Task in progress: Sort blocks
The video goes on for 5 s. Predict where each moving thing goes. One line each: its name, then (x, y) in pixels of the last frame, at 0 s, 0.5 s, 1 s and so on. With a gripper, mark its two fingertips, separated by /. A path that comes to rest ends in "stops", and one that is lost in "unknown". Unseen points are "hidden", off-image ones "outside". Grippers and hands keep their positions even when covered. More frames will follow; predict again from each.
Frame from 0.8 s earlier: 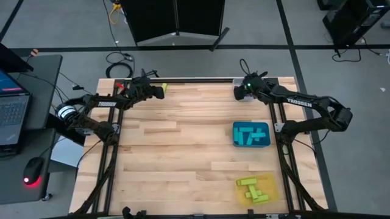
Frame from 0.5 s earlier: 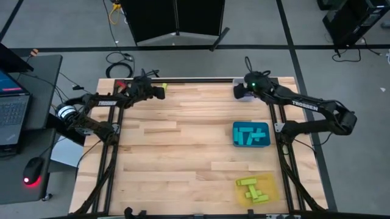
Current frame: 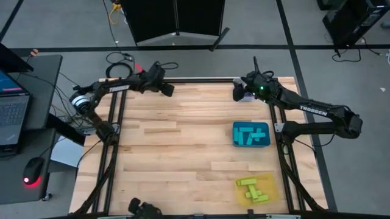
lime green block: hidden hidden hidden hidden hidden (205, 113) (231, 151) (246, 179) (247, 187) stops
lime green block: (253, 191) (253, 191) (253, 191) (253, 191) (253, 191) (253, 191) (253, 191) (253, 191) (257, 191) (260, 188) (261, 185)
robot's left gripper: (162, 86)/(167, 88) (161, 88)/(168, 91) (161, 89)/(168, 92) (164, 91)/(165, 92) (171, 97)/(173, 98) (204, 110)/(204, 112) (230, 149)/(230, 151) (245, 182)/(244, 184) (247, 186)/(245, 193) (247, 167)/(245, 175) (202, 130)/(202, 130)
robot's right gripper: (233, 82)/(240, 78) (223, 91)/(229, 84) (223, 91)/(229, 84) (223, 91)/(229, 84) (223, 91)/(228, 84) (234, 93)/(234, 83) (263, 93)/(258, 81) (265, 91)/(259, 80) (266, 96)/(259, 84) (246, 115)/(240, 103) (224, 121)/(224, 110)

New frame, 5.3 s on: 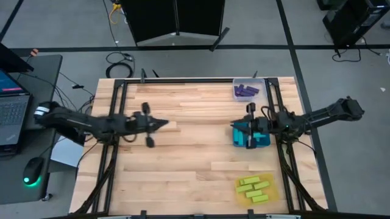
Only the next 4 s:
robot's left gripper: (170, 121)/(170, 121) (154, 119)/(154, 120) (153, 122)/(154, 122) (154, 126)/(154, 127) stops
robot's right gripper: (230, 124)/(230, 121) (241, 127)/(241, 126) (245, 129)/(245, 129) (244, 134)/(244, 133) stops

